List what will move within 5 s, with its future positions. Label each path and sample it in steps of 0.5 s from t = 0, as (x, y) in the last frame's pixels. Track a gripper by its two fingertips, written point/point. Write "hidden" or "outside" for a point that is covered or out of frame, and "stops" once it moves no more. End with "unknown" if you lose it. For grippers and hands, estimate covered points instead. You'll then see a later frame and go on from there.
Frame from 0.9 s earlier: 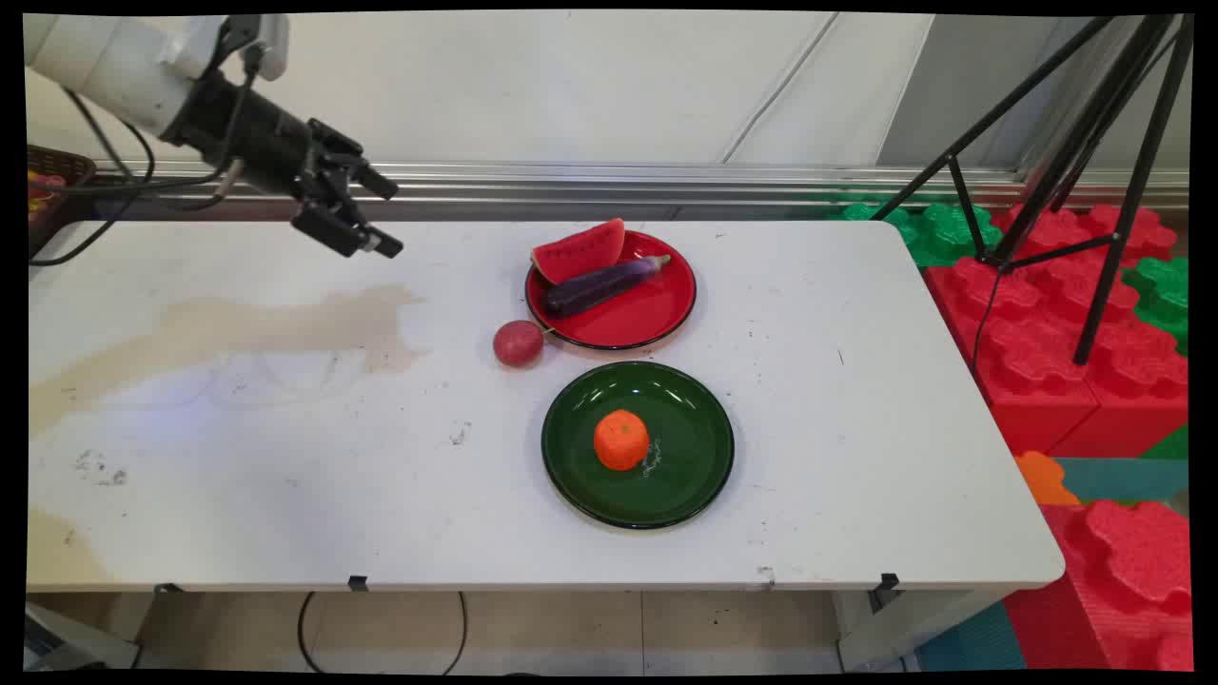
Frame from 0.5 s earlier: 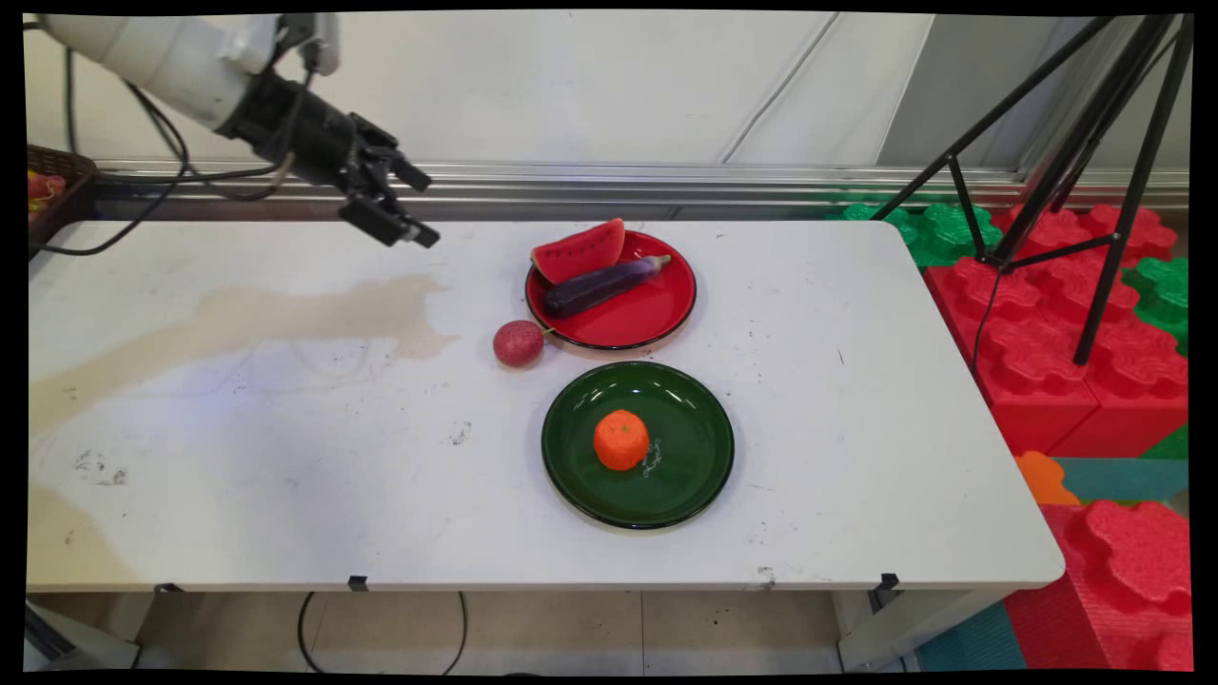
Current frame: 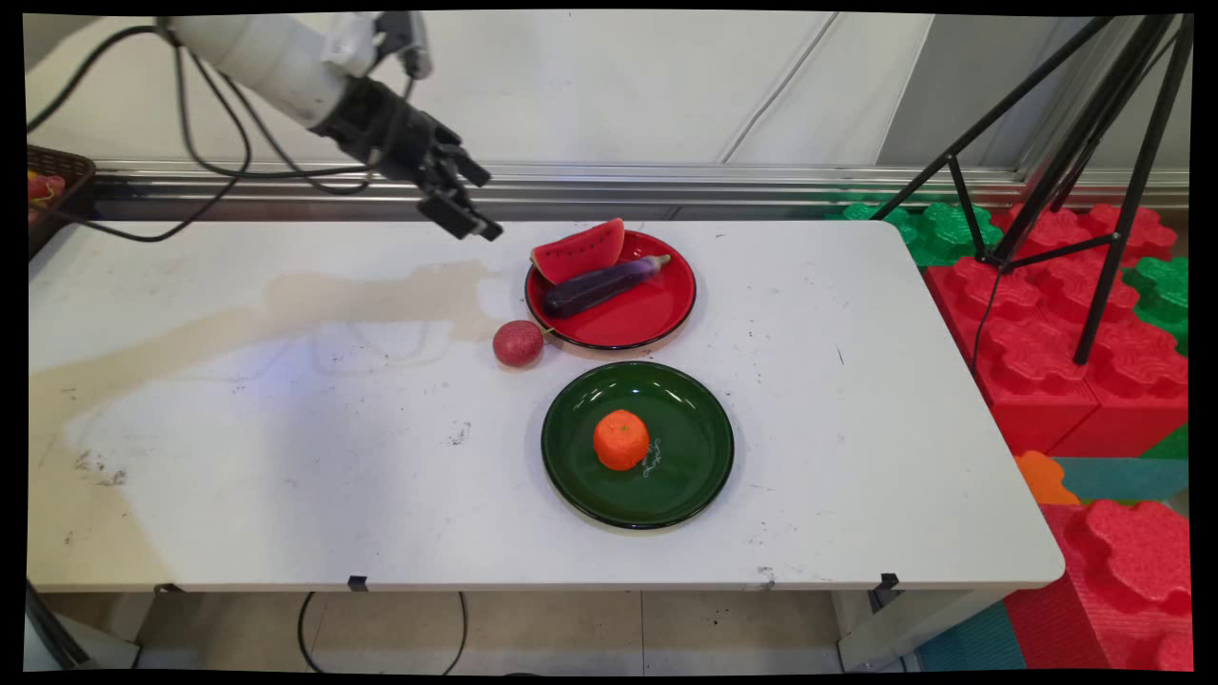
purple eggplant: (603, 285) (603, 285) (603, 285) (603, 285) (603, 285) (603, 285) (606, 287) (615, 296) (611, 284) (608, 273) (599, 260)
black robot gripper: (497, 234)/(485, 181) (543, 250)/(528, 199) (565, 276)/(552, 226) (584, 298)/(570, 249) (599, 311)/(580, 262) (611, 318)/(589, 269) (616, 320)/(597, 277) (614, 309)/(605, 285) (611, 297)/(602, 272) (607, 285)/(600, 260) (597, 272)/(591, 247)

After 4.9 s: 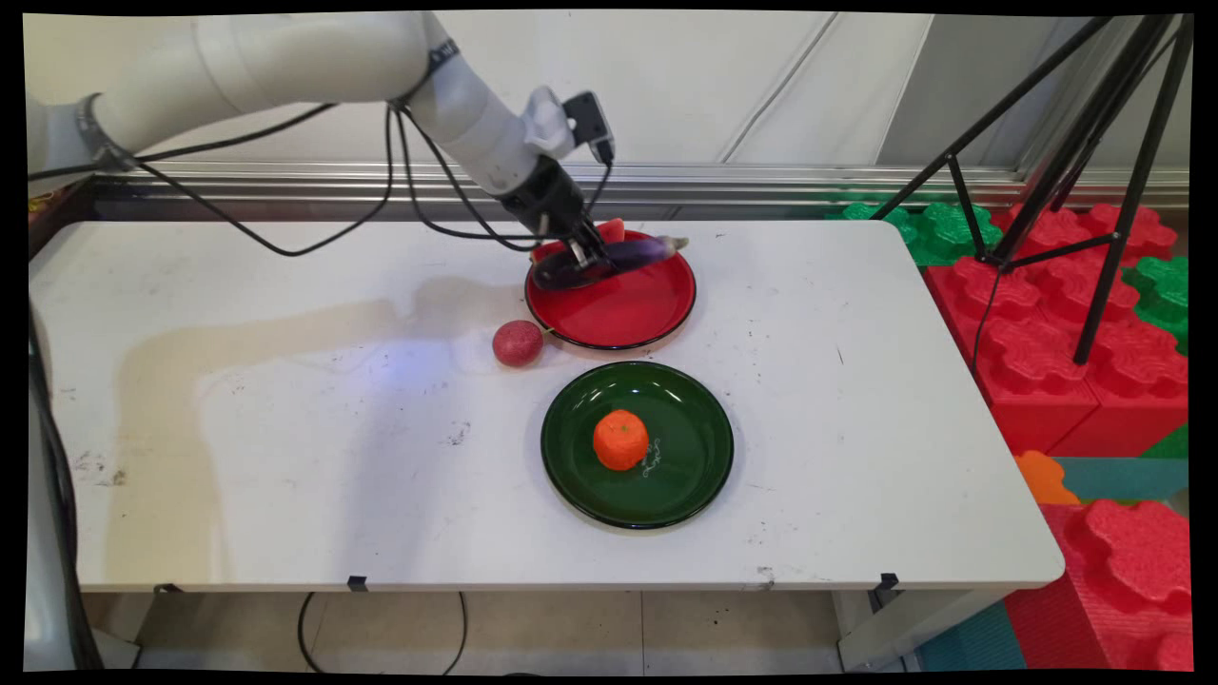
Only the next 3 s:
purple eggplant: (605, 263) (560, 245) (514, 226) (459, 246) (442, 280) (446, 300) (450, 321)
black robot gripper: (603, 274)/(598, 249) (556, 256)/(552, 232) (508, 238)/(506, 215) (454, 255)/(454, 232) (436, 287)/(438, 264) (446, 308)/(445, 284) (455, 328)/(452, 304)

